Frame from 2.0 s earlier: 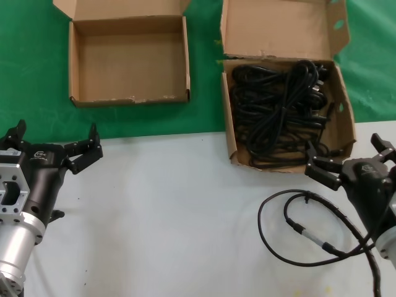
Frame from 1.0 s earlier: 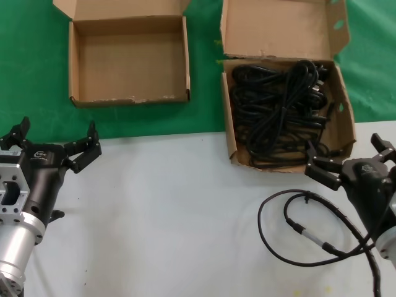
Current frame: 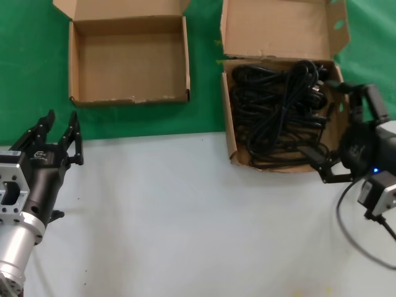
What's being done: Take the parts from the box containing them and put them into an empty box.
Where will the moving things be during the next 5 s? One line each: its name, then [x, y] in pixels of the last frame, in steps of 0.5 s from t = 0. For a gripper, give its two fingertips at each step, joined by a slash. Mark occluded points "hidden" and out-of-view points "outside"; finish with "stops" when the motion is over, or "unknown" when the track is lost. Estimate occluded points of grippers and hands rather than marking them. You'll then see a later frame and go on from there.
bundled black power cable: [283, 108] [283, 108] [283, 108] [283, 108] [283, 105] [282, 100] [281, 96] [279, 93] [278, 92] [278, 92] [278, 83]
robot's left gripper: [50, 112]/[75, 113] [58, 112]/[68, 112] stops
robot's right gripper: [305, 150]/[330, 85] [316, 149]/[299, 95] [303, 136]/[278, 90] [296, 128]/[275, 97] [290, 121]/[278, 104] [284, 114]/[280, 109] [288, 72]/[286, 68] [287, 90]/[284, 86] [281, 113]/[274, 101] [285, 120]/[272, 98] [278, 119]/[269, 104]

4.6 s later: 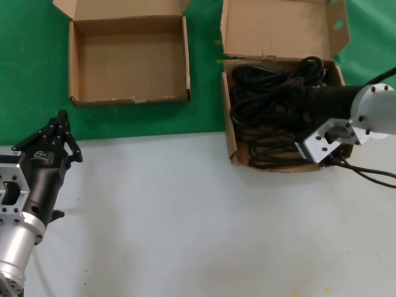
bundled black power cable: [278, 92] [278, 81] [278, 69] [278, 58] [224, 33] [148, 23] [137, 57] [132, 71] stops
robot's right gripper: [284, 120]/[272, 99] [275, 117]/[268, 105] [267, 108]/[264, 103] [271, 70]/[269, 65] [217, 24]/[214, 18] [145, 37]/[141, 32] [135, 32]/[129, 25] [150, 24]/[140, 4] [177, 9]/outside outside outside

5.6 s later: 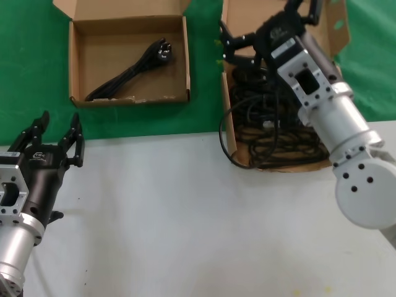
robot's left gripper: [52, 113]/[71, 114] [39, 116]/[79, 117] [25, 121]/[86, 123] [19, 124]/[88, 126] stops
robot's right gripper: [223, 24]/outside [242, 55]/[307, 15] [263, 87]/[328, 59] [286, 117]/[351, 101] [306, 140]/[370, 130] stops

